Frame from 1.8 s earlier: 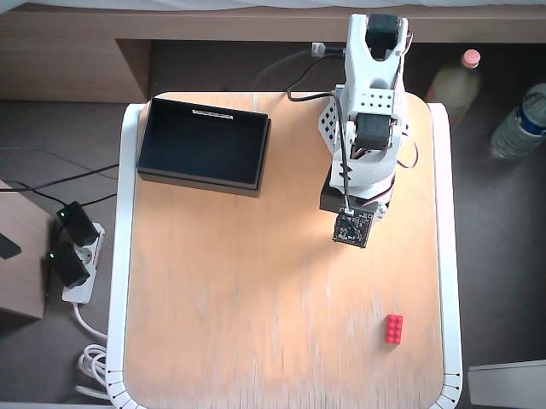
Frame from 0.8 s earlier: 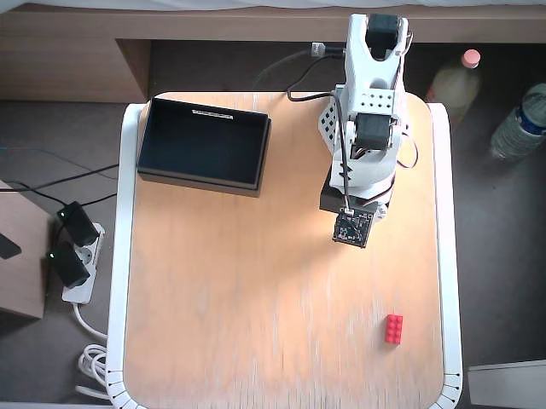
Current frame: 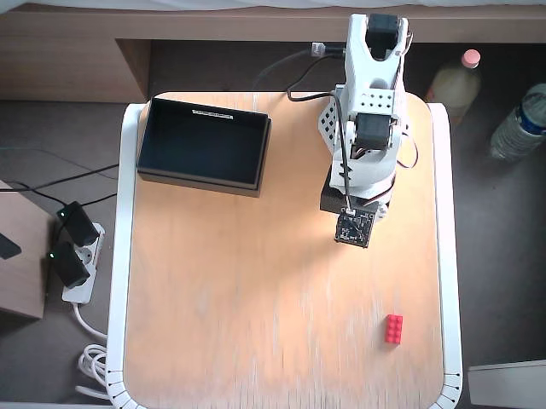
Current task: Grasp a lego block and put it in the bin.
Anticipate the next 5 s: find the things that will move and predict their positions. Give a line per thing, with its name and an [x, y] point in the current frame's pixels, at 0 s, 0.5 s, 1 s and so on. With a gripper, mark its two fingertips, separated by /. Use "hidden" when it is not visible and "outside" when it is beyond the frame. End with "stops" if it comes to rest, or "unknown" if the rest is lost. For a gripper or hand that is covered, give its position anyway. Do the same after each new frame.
white robot gripper: [342, 222]/[369, 227] [342, 228]/[374, 230] [348, 237]/[379, 238] [359, 260]/[386, 261] [369, 286]/[396, 290] [377, 301]/[405, 306] [378, 310]/[407, 315] [380, 318]/[409, 323] [382, 324]/[408, 329] [384, 325]/[403, 330] [373, 319]/[390, 324]

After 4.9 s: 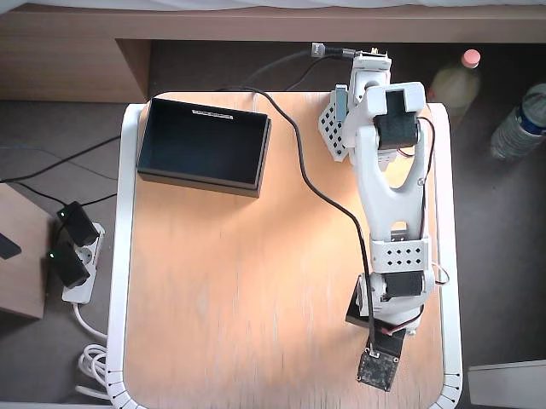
red lego block: hidden hidden [269, 258] [224, 208] hidden hidden hidden hidden [192, 141] stops
white robot gripper: [385, 325]/[401, 329] [335, 298]/[351, 305] [263, 251]/[276, 263] [218, 189]/[225, 205] [208, 148]/[212, 165] [203, 130]/[204, 147] [199, 127]/[200, 149] [195, 123]/[195, 154] [184, 124]/[183, 158] [195, 203]/[206, 228] [268, 263]/[293, 283]

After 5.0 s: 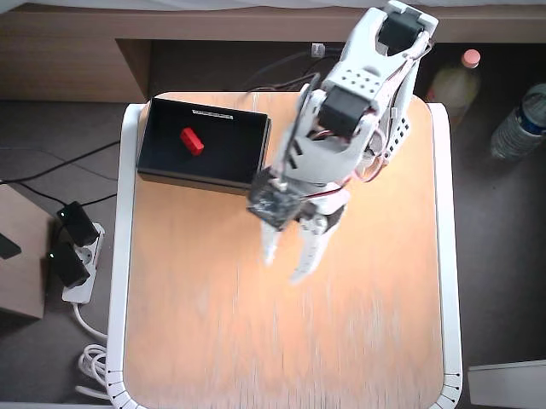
white robot gripper: [268, 263]/[293, 283] [335, 268]/[367, 274] [340, 268]/[370, 274] [344, 268]/[373, 273] [346, 258]/[374, 264] [346, 243]/[374, 250] stops

